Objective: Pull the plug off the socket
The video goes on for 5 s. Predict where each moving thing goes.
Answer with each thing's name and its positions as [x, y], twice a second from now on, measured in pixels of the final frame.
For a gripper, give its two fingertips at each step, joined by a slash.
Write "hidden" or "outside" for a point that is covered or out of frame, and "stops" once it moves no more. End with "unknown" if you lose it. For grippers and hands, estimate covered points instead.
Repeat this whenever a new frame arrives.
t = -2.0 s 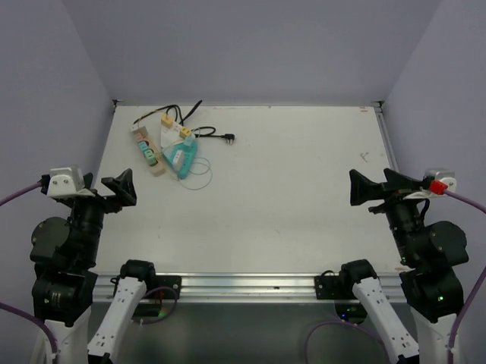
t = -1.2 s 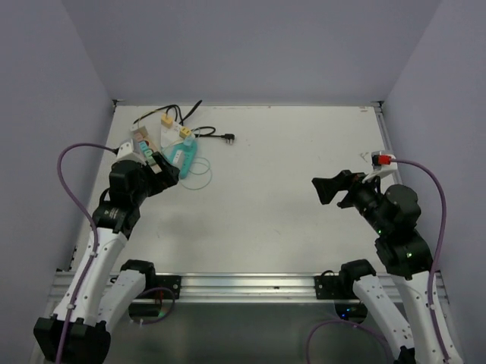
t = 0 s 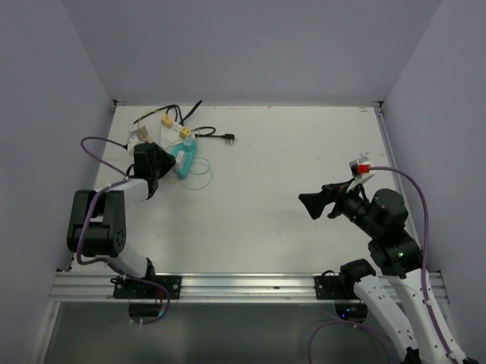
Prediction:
teal triangular socket: [181, 158] [182, 158] [183, 158] [186, 157] [200, 164] [218, 176] [228, 191] [232, 201] stops
white plug adapter: [179, 161] [181, 161] [182, 161] [188, 161] [206, 170] [225, 184] [235, 201] [238, 212] stops
teal charger plug with cable: [188, 141] [188, 141] [190, 140] [194, 140] [212, 149] [233, 162] [245, 181] [248, 191] stops
robot's left gripper: [165, 165]/[173, 157] [165, 164]/[175, 153] [169, 162]/[177, 152] [172, 160]/[176, 155] [182, 161]/[186, 157] [206, 174]/[210, 172] [216, 188]/[221, 188] [222, 196]/[228, 196] [223, 199]/[229, 199] [219, 205]/[232, 205] [224, 204]/[231, 203]
robot's right gripper: [300, 194]/[322, 185] [299, 195]/[321, 186] [299, 195]/[321, 186] [297, 196]/[318, 186] [293, 197]/[314, 187] [283, 196]/[300, 192] [261, 198]/[277, 202] [241, 210]/[255, 215] [241, 210]/[243, 212] stops

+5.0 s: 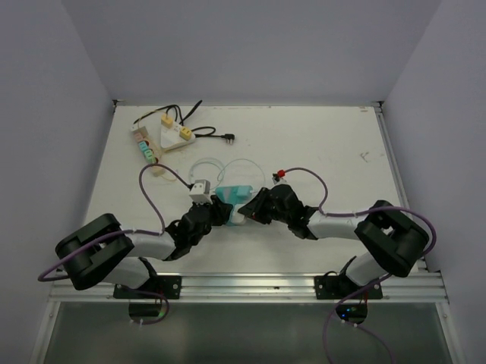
teal triangular socket: [232, 203] [236, 202] [237, 200] [234, 189] [194, 179] [205, 183] [215, 193] [218, 197] [221, 198] stops
white plug adapter: [238, 214] [246, 212] [247, 211] [245, 202] [254, 203] [270, 201] [273, 200] [278, 198] stops
teal charger plug with cable: [245, 191] [251, 188] [251, 187] [250, 177] [204, 167] [220, 170] [232, 185] [236, 190] [239, 192] stops
robot's left gripper: [224, 204]/[230, 204] [229, 202]/[236, 201] [230, 201]/[237, 200] [226, 187]/[234, 187] [189, 180]/[198, 178] [200, 181]/[208, 181] [210, 193]/[218, 194] [214, 197]/[222, 198] [216, 198]/[224, 199] stops
robot's right gripper: [239, 211]/[241, 213] [247, 210]/[249, 211] [248, 209]/[251, 211] [247, 199]/[249, 202] [257, 198]/[259, 201] [272, 196]/[274, 198] [273, 190]/[280, 196] [274, 178]/[287, 187] [251, 188]/[263, 197] [238, 190]/[249, 199] [238, 189]/[242, 193]

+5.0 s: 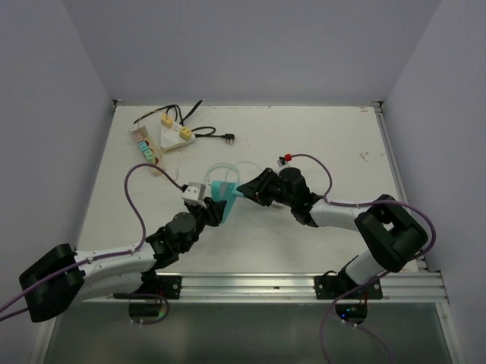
teal triangular socket: [222, 199] [226, 206] [232, 210] [233, 210] [235, 210] [236, 208] [210, 201] [206, 197] [216, 200] [225, 197] [236, 197]
teal charger plug with cable: [240, 190] [242, 194] [244, 193] [243, 194] [244, 196] [247, 196] [253, 194] [274, 188] [276, 196] stops
robot's left gripper: [218, 198]/[226, 200] [208, 197]/[232, 202] [215, 188]/[238, 195] [217, 198]/[236, 202] [226, 204]/[236, 206] [227, 204]/[236, 205] [207, 192]/[216, 191] [199, 192]/[207, 192] [209, 196]/[217, 197] [215, 194]/[223, 196] [229, 191]/[235, 194]
robot's right gripper: [238, 189]/[242, 193] [242, 196]/[246, 199] [238, 194]/[243, 192] [238, 196]/[242, 193] [239, 197]/[243, 193] [242, 198]/[246, 194] [251, 197]/[256, 193] [271, 188]/[277, 186] [269, 194]/[280, 196] [276, 190]/[296, 193] [257, 197]/[268, 188]

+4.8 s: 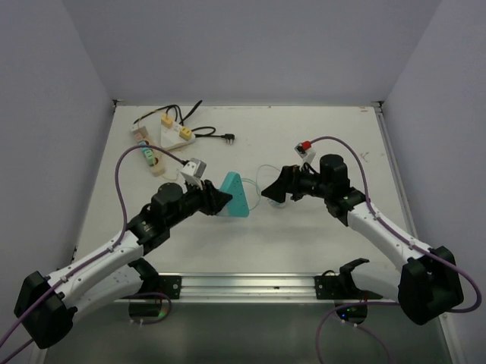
teal triangular socket: [232, 196] [244, 198] [248, 201] [250, 207] [277, 176] [304, 156] [327, 148] [333, 153] stops
robot's left gripper: [225, 192]/[231, 195] [238, 191]/[243, 196] [241, 192]/[245, 198] [226, 180]/[243, 193] [193, 166]/[219, 170] [159, 178]/[188, 176] [151, 181]/[181, 178] [149, 181]/[179, 178] [149, 181]/[179, 178] [154, 181]/[184, 179] [167, 170]/[195, 168]
robot's right gripper: [262, 192]/[277, 187] [251, 206]/[258, 194] [253, 208]/[254, 202] [253, 206]/[255, 201] [270, 176]/[275, 174] [329, 150]/[333, 154] [341, 143]/[344, 148] [340, 154]/[344, 163] [335, 155]/[341, 168] [333, 166]/[344, 183] [324, 160]/[340, 173]

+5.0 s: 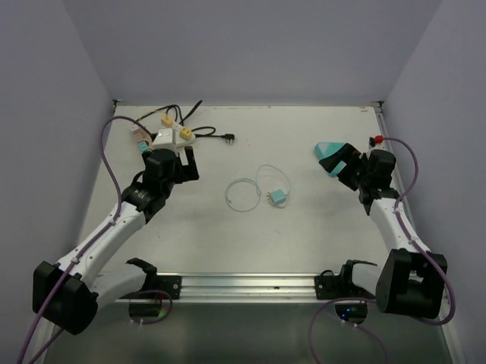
white triangular socket: [174, 136] [174, 136] [174, 136] [174, 136] [180, 140] [188, 145] [191, 147] [193, 148] [198, 148] [202, 157] [208, 175]
yellow cube plug: [185, 133] [185, 133] [185, 133] [185, 133] [192, 136] [201, 140] [204, 142] [206, 142] [211, 145] [216, 158] [221, 183]
orange charger plug with cable: [167, 121] [167, 121] [167, 121] [167, 121] [174, 124] [183, 129] [185, 131] [187, 131] [194, 132] [201, 140] [216, 159]
robot's left gripper: [167, 166]/[194, 164] [149, 139]/[171, 132] [147, 127]/[165, 124] [155, 129]/[171, 128] [165, 133]/[180, 132] [178, 148]/[193, 146] [177, 149]/[192, 144] [182, 147]/[194, 144] [188, 145]/[196, 142] [191, 152]/[196, 149] [201, 164]/[206, 163]
robot's right gripper: [321, 161]/[338, 173] [300, 164]/[317, 170] [298, 164]/[315, 169] [297, 166]/[314, 170] [297, 166]/[314, 170] [297, 165]/[313, 169] [296, 164]/[313, 168] [296, 164]/[313, 167] [296, 164]/[312, 168] [289, 167]/[305, 169] [252, 190]/[266, 181]

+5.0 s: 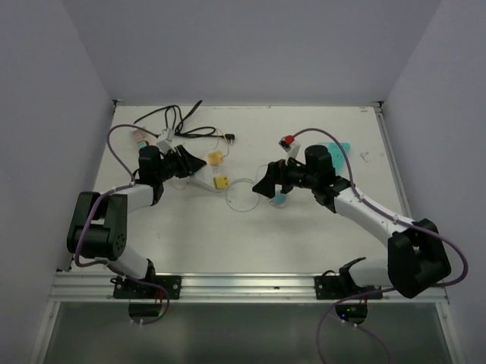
white triangular socket: [208, 174] [210, 189] [208, 196] [209, 198] [210, 199] [212, 200] [215, 201] [216, 202] [216, 198] [192, 177] [198, 176]
yellow cube plug: [221, 182] [221, 198] [218, 207] [221, 208] [224, 208] [226, 207] [229, 208] [231, 209] [234, 205] [249, 198] [295, 192]
orange charger plug with cable: [216, 158] [217, 173] [215, 181] [216, 183] [217, 184] [218, 185] [221, 186] [222, 188] [222, 183] [202, 162] [210, 162]
robot's left gripper: [200, 163]/[205, 162] [202, 178]/[207, 178] [199, 185]/[204, 185] [199, 187]/[205, 187] [197, 191]/[211, 191] [204, 193]/[213, 193] [208, 194]/[215, 195] [207, 195]/[214, 196] [208, 190]/[215, 191] [185, 170]/[193, 170] [194, 167]/[202, 169]
robot's right gripper: [254, 188]/[268, 180] [233, 204]/[248, 196] [217, 207]/[229, 202] [218, 209]/[222, 207] [224, 210]/[228, 206] [226, 210]/[230, 206] [228, 211]/[232, 207] [230, 213]/[234, 208] [234, 209]/[238, 204] [248, 201]/[252, 198] [294, 192]/[299, 193]

